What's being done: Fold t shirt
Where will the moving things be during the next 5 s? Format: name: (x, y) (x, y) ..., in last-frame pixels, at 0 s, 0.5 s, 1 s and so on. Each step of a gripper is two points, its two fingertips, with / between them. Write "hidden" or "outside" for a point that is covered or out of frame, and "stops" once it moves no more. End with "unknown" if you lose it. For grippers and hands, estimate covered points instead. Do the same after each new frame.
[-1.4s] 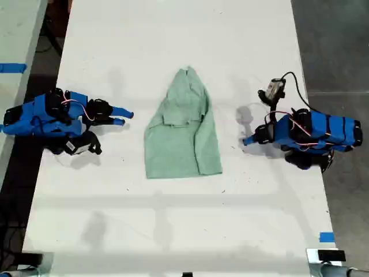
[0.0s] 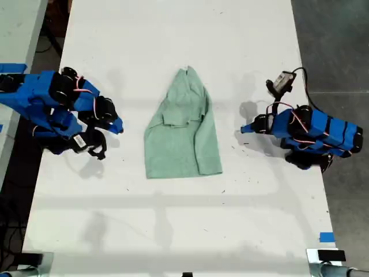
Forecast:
robot's left gripper: (121, 132)/(121, 132) (145, 152)/(152, 152) (147, 157)/(155, 158) (150, 157)/(150, 157) (149, 149)/(149, 149) (172, 137)/(172, 137) (184, 145)/(187, 146) (182, 147)/(187, 149) (180, 132)/(185, 134) (147, 106)/(147, 106) (124, 106)/(124, 106)

